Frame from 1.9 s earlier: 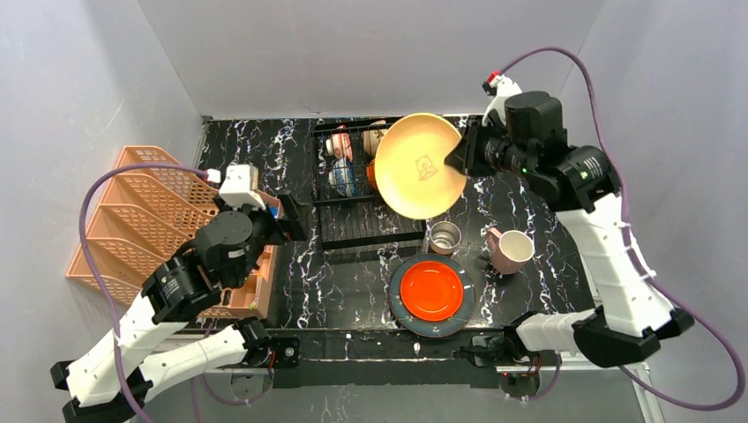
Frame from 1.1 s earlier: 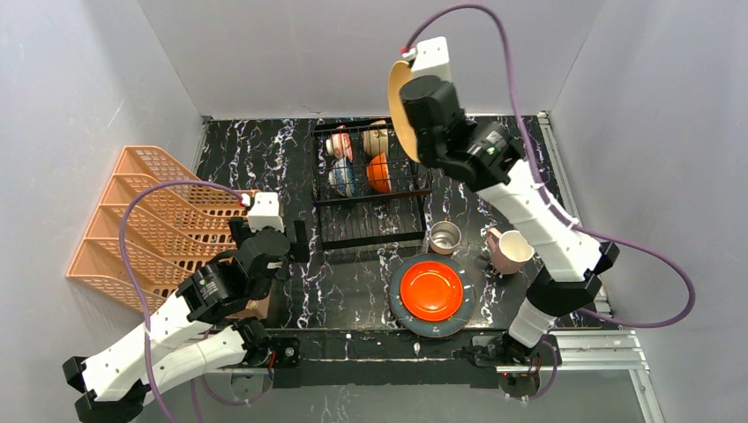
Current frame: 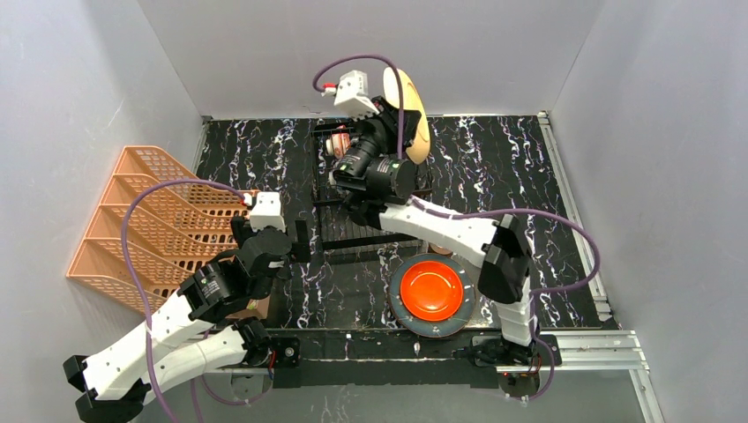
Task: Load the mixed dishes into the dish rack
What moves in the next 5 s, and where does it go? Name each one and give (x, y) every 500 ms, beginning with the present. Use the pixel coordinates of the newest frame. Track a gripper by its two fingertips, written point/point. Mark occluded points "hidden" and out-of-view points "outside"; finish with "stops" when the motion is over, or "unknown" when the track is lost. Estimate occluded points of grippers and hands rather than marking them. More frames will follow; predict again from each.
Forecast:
yellow plate: (407, 116) (400, 119) (393, 126) (390, 134) (394, 132) (394, 139) (391, 139) (381, 135) (386, 121) (392, 98) (339, 77)
robot's right gripper: (414, 112)/(418, 111) (416, 113)/(421, 112) (401, 120)/(405, 118) (397, 131)/(400, 130) (400, 129)/(404, 128) (398, 136)/(401, 135) (398, 137)/(401, 136) (382, 134)/(385, 133) (384, 125)/(387, 124) (406, 100)/(412, 99) (355, 89)/(361, 88)

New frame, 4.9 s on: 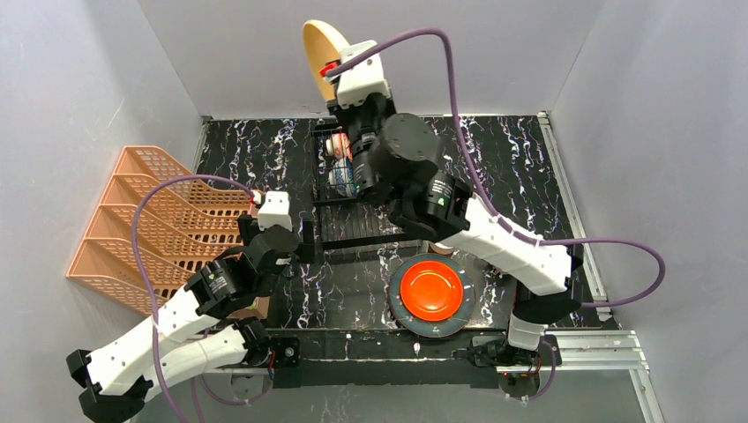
yellow plate: (335, 72) (363, 110) hidden hidden hidden (410, 136) (410, 137) (408, 137) hidden (406, 134) (406, 134)
robot's right gripper: (364, 81)/(370, 79) (387, 107)/(392, 106) (415, 116)/(420, 116) (426, 127)/(430, 126) (421, 128)/(426, 127) (415, 131)/(420, 131) (408, 140)/(423, 138) (397, 147)/(429, 142) (388, 139)/(426, 134) (397, 130)/(440, 127) (403, 172)/(443, 165)

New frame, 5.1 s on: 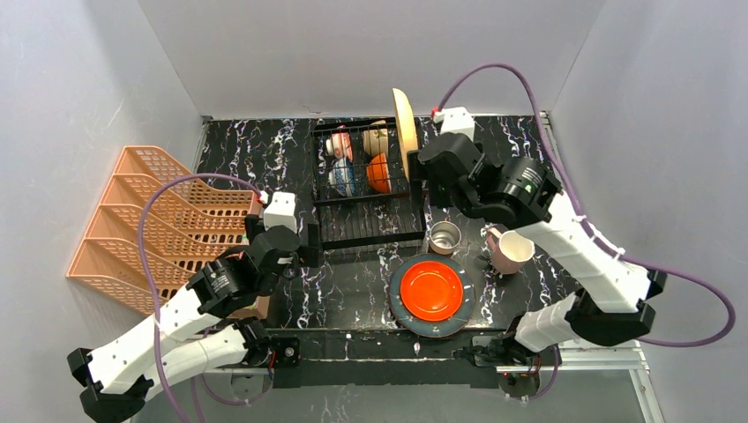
robot's left gripper: (275, 235)/(315, 239) (314, 255)/(348, 259) (359, 285)/(385, 285) (387, 291)/(409, 289) (396, 298)/(418, 296) (397, 296)/(417, 293) (398, 295)/(414, 293) (399, 293)/(415, 291) (396, 291)/(410, 290) (397, 291)/(398, 290) (401, 285)/(402, 285)
robot's right gripper: (414, 189)/(452, 183) (435, 253)/(465, 251) (442, 283)/(464, 285) (450, 284)/(469, 290) (451, 288)/(470, 296) (449, 291)/(465, 300) (449, 294)/(459, 300) (454, 298)/(455, 299) (447, 296)/(448, 297) (447, 298)/(448, 298) (442, 288)/(452, 295)

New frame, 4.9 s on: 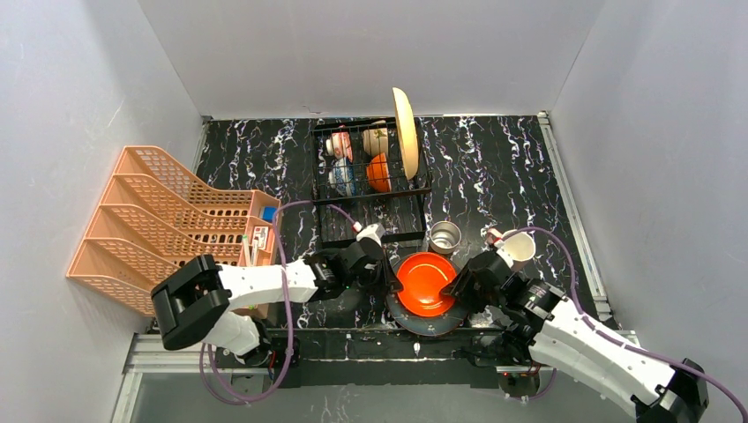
orange plate: (425, 284) (419, 278) (409, 268) (405, 263) (407, 251) (404, 216) (380, 163) (347, 153) (360, 127) (357, 128) hidden
robot's left gripper: (400, 286)/(401, 286) (395, 280)/(396, 280) (381, 273)/(382, 273) (380, 272)/(381, 271) (370, 269)/(382, 266) (321, 241)/(351, 242) (268, 231)/(306, 230) (251, 233)/(291, 231) stops
robot's right gripper: (442, 291)/(451, 298) (437, 274)/(448, 279) (425, 272)/(430, 273) (422, 264)/(423, 264) (425, 255)/(425, 255) (424, 214)/(424, 214) (403, 162)/(403, 162) (366, 153)/(366, 153) (379, 129)/(379, 129) stops

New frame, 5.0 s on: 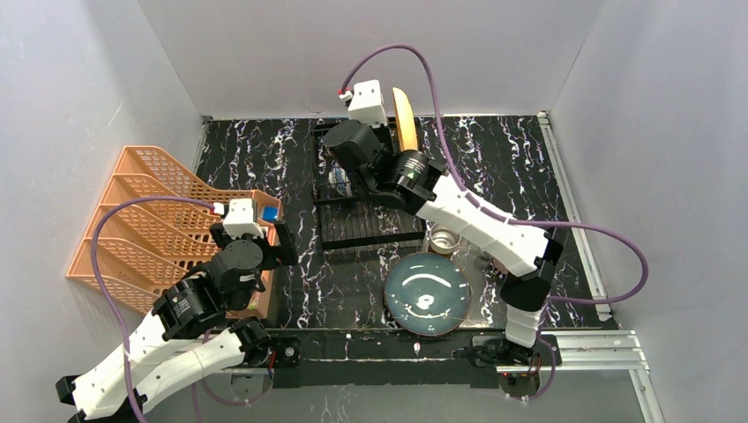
orange plate: hidden hidden hidden hidden hidden (395, 141) (395, 142) hidden (385, 152) hidden hidden
robot's left gripper: (253, 233)/(293, 232) (290, 217)/(328, 219) (276, 219)/(314, 220) (268, 231)/(306, 231) stops
robot's right gripper: (377, 135)/(377, 135) (379, 135)/(379, 135) (385, 135)/(385, 135) (387, 137)/(387, 137) (395, 137)/(395, 137) (399, 142)/(399, 142) (398, 147)/(398, 147) (390, 151)/(396, 150) (383, 149)/(402, 146) (370, 148)/(391, 145) (365, 144)/(388, 140)

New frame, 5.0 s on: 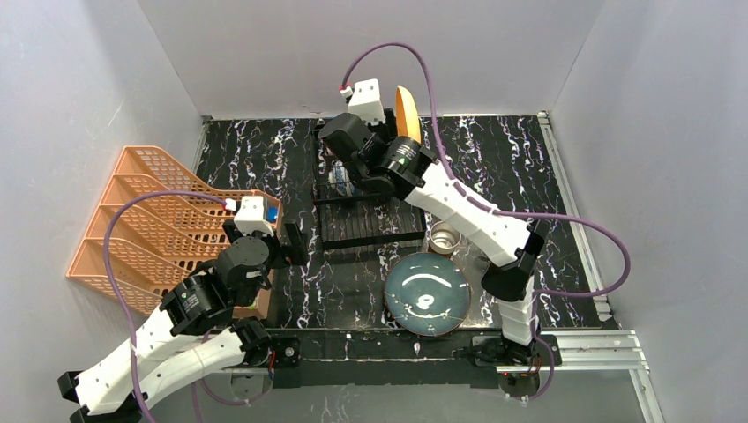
robot's left gripper: (267, 232)/(306, 232) (267, 232)/(306, 232) (266, 210)/(304, 209) (276, 176)/(305, 178) (293, 162)/(317, 164) (304, 161)/(314, 160) (312, 159)/(313, 159) (313, 162)/(314, 162) stops
robot's right gripper: (365, 143)/(388, 139) (359, 142)/(377, 139) (368, 182)/(379, 178) (389, 222)/(399, 219) (418, 233)/(436, 231) (428, 215)/(446, 217) (422, 201)/(427, 202) (434, 181)/(434, 181) (429, 165)/(429, 165) (449, 174)/(449, 174) (432, 196)/(432, 196)

